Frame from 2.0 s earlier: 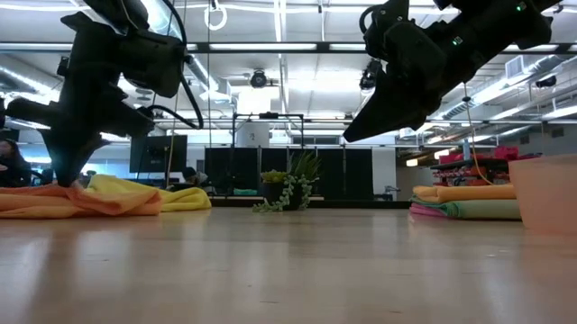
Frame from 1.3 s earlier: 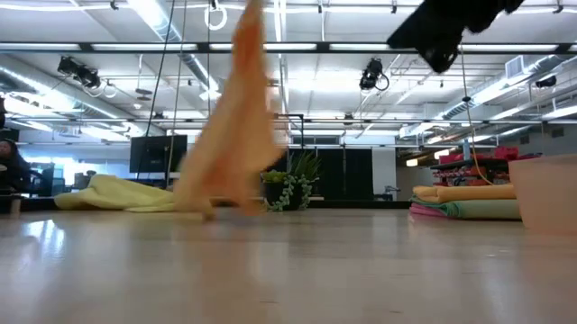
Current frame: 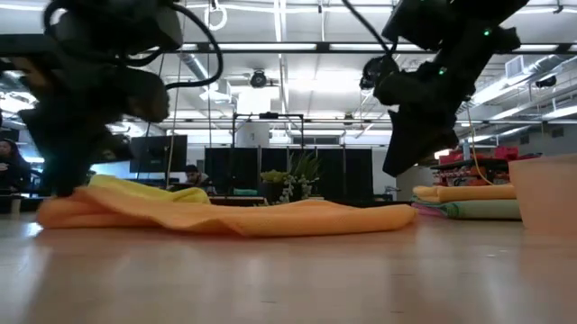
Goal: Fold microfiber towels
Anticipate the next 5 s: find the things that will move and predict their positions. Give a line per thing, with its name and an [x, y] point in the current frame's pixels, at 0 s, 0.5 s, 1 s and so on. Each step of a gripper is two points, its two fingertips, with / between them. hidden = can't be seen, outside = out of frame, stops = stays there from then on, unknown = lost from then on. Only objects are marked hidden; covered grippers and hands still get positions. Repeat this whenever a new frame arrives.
orange microfiber towel: [216, 217] [185, 217] [207, 212] [252, 199] [284, 196] [294, 208] [304, 220] [302, 221] [298, 221] [293, 219] [296, 215]
robot's left gripper: [62, 194]/[61, 194] [24, 197]/[21, 196] [21, 185]/[8, 177] outside [278, 147]/[264, 129] [343, 165]/[334, 157] [384, 210]/[370, 211] [375, 205]/[372, 205] [331, 184]/[330, 184] [228, 182]/[226, 181] [148, 38]/[132, 27]
robot's right gripper: [387, 172]/[392, 175] [385, 214]/[399, 216] [361, 173]/[361, 174] [371, 48]/[371, 48] outside outside outside [572, 184]/[569, 185] [556, 184]/[554, 186] [545, 190]/[542, 191] [526, 196]/[524, 197]

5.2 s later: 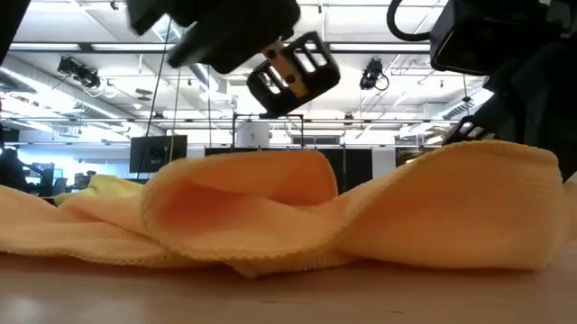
orange microfiber towel: [298, 213] [298, 213] [298, 215] [298, 213] [289, 178] [279, 128] [282, 126] [279, 154] [283, 208] [298, 212] [295, 214]
robot's left gripper: [166, 53]/[135, 23] [301, 146]/[271, 142] [287, 183]/[256, 182] [284, 188]/[281, 188] [250, 47]/[250, 47] outside outside [167, 69]/[167, 69] [82, 138]/[72, 131] outside outside
robot's right gripper: [527, 196]/[525, 197] [526, 196]/[524, 197] [527, 197]/[525, 198] [526, 198]/[524, 199] [472, 132]/[471, 133] [360, 53]/[360, 53] [352, 21]/[352, 22] [405, 102]/[405, 103] [465, 179]/[465, 179] [465, 162]/[463, 162] [460, 165]/[459, 165]

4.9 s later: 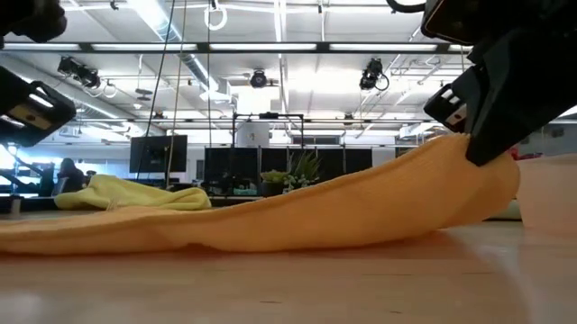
orange microfiber towel: [298, 213] [282, 217] [279, 218] [277, 207] [270, 181] [257, 216] [257, 221] [257, 220] [260, 212] [261, 214] [261, 217]
robot's right gripper: [467, 164]/[466, 164] [430, 167]/[430, 168] [426, 168]/[426, 169] [435, 170]/[434, 171] [574, 167]/[572, 167] outside outside/[510, 126] [503, 226]/[500, 226] outside outside outside

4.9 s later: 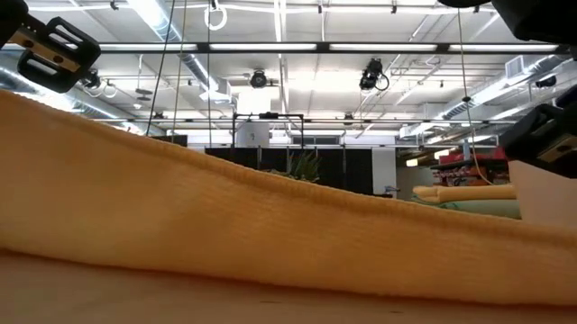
orange microfiber towel: [261, 217] [261, 217] [261, 217] [258, 131] [263, 143] [267, 84] [274, 196] [282, 174] [255, 203] [249, 213] [249, 212]
robot's left gripper: outside outside outside outside [171, 14]/[171, 14] outside outside outside [91, 164]/[90, 163] [101, 176]/[101, 176] [125, 177]/[125, 178]
robot's right gripper: outside outside outside outside [382, 14]/[382, 14] outside [541, 142]/[541, 142] outside [422, 166]/[422, 166] [421, 189]/[421, 189] [412, 189]/[412, 189]

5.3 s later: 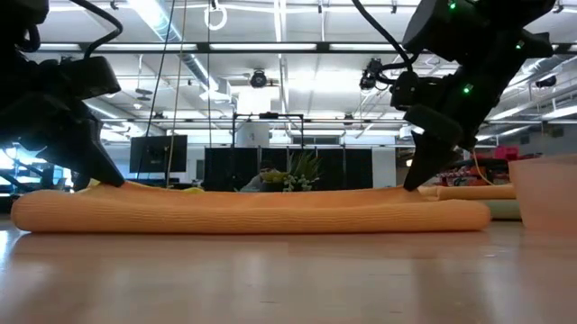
orange microfiber towel: [250, 212] [252, 216] [252, 217] [248, 216] [243, 214] [215, 218] [215, 218] [177, 229] [171, 230] [169, 246] [168, 259]
robot's left gripper: [121, 182]/[120, 183] [132, 181]/[130, 184] [168, 122]/[165, 123] [146, 190]/[144, 191] [125, 225]/[124, 225] [185, 81]/[185, 81] [137, 217]/[137, 217] [96, 191]/[95, 190] [159, 192]/[158, 192] [143, 237]/[143, 237] [172, 167]/[171, 167]
robot's right gripper: [409, 188]/[409, 188] [400, 187]/[406, 186] [373, 129]/[382, 134] [404, 195]/[405, 195] [375, 207]/[375, 207] [344, 148]/[344, 148] [388, 210]/[388, 210] [342, 180]/[342, 180] [331, 158]/[331, 158] [325, 227]/[325, 227] [335, 169]/[335, 169]

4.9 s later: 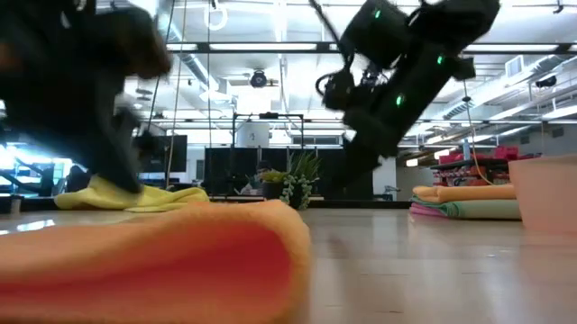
orange microfiber towel: [167, 259] [169, 259] [169, 259] [188, 252] [200, 249] [204, 249] [205, 248] [205, 248] [209, 248] [214, 248] [216, 248]
robot's left gripper: [137, 197]/[135, 197] [224, 196]/[224, 196] [280, 194]/[280, 194] [290, 219]/[290, 219] [295, 172]/[295, 171] [155, 104]/[143, 96] [39, 141]/outside [32, 245]/outside [46, 277]/outside [68, 283]/outside outside
robot's right gripper: [332, 193]/[332, 193] [320, 149]/[320, 149] [276, 201]/[275, 201] [336, 285]/[336, 285] [375, 126]/[374, 126] [400, 173]/[393, 172] [377, 162]/[370, 160] [406, 173]/[358, 155] [428, 296]/[333, 235] [392, 294]/[334, 260] [379, 289]/[358, 278]

